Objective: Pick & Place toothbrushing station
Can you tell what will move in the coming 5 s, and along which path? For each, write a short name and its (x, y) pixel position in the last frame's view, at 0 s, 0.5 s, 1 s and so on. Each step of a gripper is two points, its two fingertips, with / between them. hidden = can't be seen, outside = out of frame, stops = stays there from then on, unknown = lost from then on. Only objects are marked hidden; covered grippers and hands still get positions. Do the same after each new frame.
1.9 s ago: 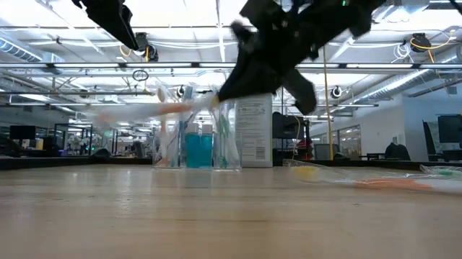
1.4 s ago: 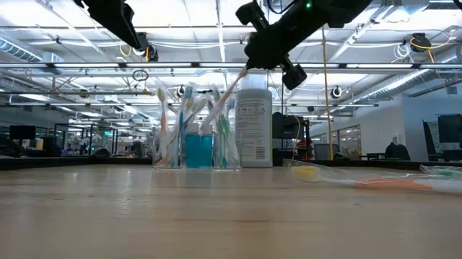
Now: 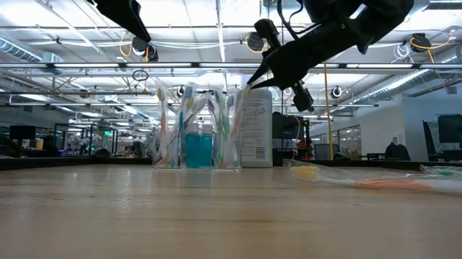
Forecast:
wrapped orange toothbrush: (380, 181) (380, 181) (380, 181) (380, 181) (380, 181) (351, 154) (303, 107) (258, 64) (234, 47) (242, 52) (261, 51)
robot's left gripper: (151, 41)/(148, 40) (153, 40)/(151, 37) (153, 40)/(151, 37) (153, 40)/(151, 37) (153, 40)/(151, 37) (153, 40)/(152, 37) (153, 40)/(152, 36) (168, 25)/(167, 21) (197, 68)/(197, 64) (236, 64)/(239, 57) (242, 40)/(245, 31)
robot's right gripper: (256, 86)/(254, 82) (263, 88)/(258, 77) (292, 70)/(294, 59) (285, 94)/(284, 96) (332, 149)/(331, 155) (327, 183)/(322, 185) (295, 156)/(293, 155) (236, 35)/(236, 36) (218, 24)/(218, 25) (222, 22)/(222, 23) (242, 15)/(242, 15)

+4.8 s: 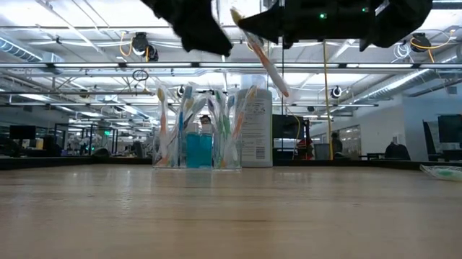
wrapped orange toothbrush: (238, 126) (238, 126) (238, 126) (238, 126) (238, 126) (238, 126) (229, 126) (226, 126) (222, 126) (217, 125) (214, 125)
wrapped orange toothbrush: (261, 53) (261, 47) (260, 48) (233, 66) (200, 68) (175, 78) (169, 115) (162, 122) (158, 122) (154, 121) (152, 121)
clear organizer with toothbrushes and mouthwash: (197, 149) (197, 149) (197, 149) (197, 149) (197, 149) (197, 149) (190, 149) (188, 149) (185, 149) (181, 149) (179, 149)
robot's left gripper: (227, 58)/(229, 50) (254, 32)/(257, 21) (255, 32)/(256, 28) (243, 49)/(243, 47) (183, 44)/(183, 43) (183, 61)/(184, 61) (178, 107)/(179, 108) (167, 110)/(169, 110) (164, 111)/(165, 112) (156, 113)/(158, 115) (142, 92)/(142, 95)
robot's right gripper: (242, 28)/(242, 28) (241, 14)/(242, 14) (241, 15)/(241, 16) (241, 23)/(242, 27) (241, 28)/(243, 32) (241, 28)/(243, 32) (241, 29)/(243, 33) (241, 29)/(243, 33) (241, 30)/(243, 34) (242, 36)/(243, 40) (249, 59)/(250, 63)

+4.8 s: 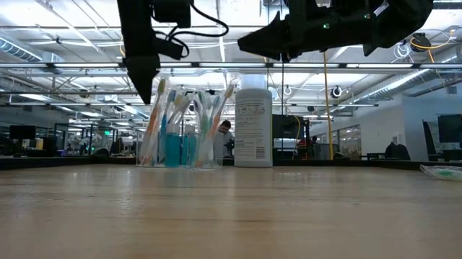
wrapped green toothbrush: (445, 173) (445, 173) (445, 172) (443, 172) (407, 153) (301, 73) (231, 60) (206, 101) (200, 112) (198, 119) (199, 121)
robot's left gripper: (147, 103)/(148, 106) (143, 90)/(143, 93) (151, 89)/(153, 92) (152, 89)/(153, 92) (157, 88)/(160, 91) (162, 87)/(165, 90) (155, 84)/(155, 85) (142, 52)/(144, 52) stops
robot's right gripper: (242, 44)/(244, 47) (291, 58)/(290, 64) outside outside (416, 157)/(417, 157) (290, 40)/(290, 40) (225, 42)/(225, 42) (206, 79)/(206, 79) (201, 87)/(201, 87) (210, 101)/(210, 101) (210, 108)/(212, 106)

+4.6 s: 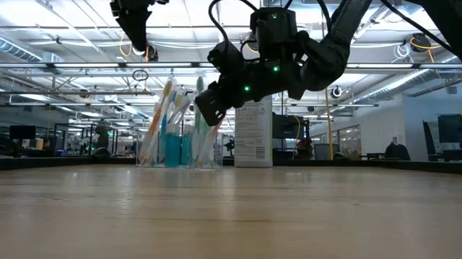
robot's left gripper: (141, 51)/(144, 52) (141, 51)/(145, 52) (137, 48)/(138, 49) (108, 20)/(110, 16) (101, 25)/(98, 17) (106, 54)/(103, 48) (118, 55)/(114, 50) (123, 70)/(120, 67) stops
robot's right gripper: (210, 103)/(210, 103) (211, 111)/(214, 108) (230, 90)/(233, 83) (287, 34)/(289, 35) (332, 18)/(330, 20) (351, 34)/(349, 36) (352, 53)/(350, 55) (354, 63)/(351, 65) (357, 82)/(355, 84) stops

